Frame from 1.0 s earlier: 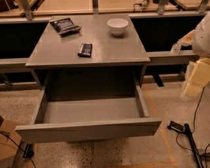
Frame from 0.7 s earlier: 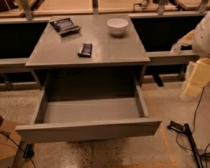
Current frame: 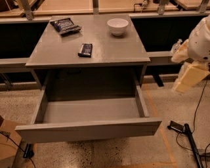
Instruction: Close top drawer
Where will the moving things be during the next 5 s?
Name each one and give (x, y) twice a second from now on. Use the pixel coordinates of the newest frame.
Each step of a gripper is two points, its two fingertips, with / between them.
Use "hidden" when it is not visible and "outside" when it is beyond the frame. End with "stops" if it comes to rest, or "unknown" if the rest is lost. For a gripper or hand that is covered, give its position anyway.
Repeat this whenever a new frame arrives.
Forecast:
grey top drawer: (90, 106) (90, 106) (90, 106) (90, 106) (90, 106) (90, 104) (90, 99) (90, 99) (90, 88) stops
robot gripper: (172, 60)/(175, 91) (167, 76)/(168, 90) (167, 78)/(166, 85) (160, 105)/(159, 111) (153, 131)/(152, 136) (149, 139)/(148, 144) (143, 135)/(142, 138) (139, 131)/(138, 135) (132, 121)/(131, 125) (129, 115)/(128, 119) (126, 107)/(125, 110)

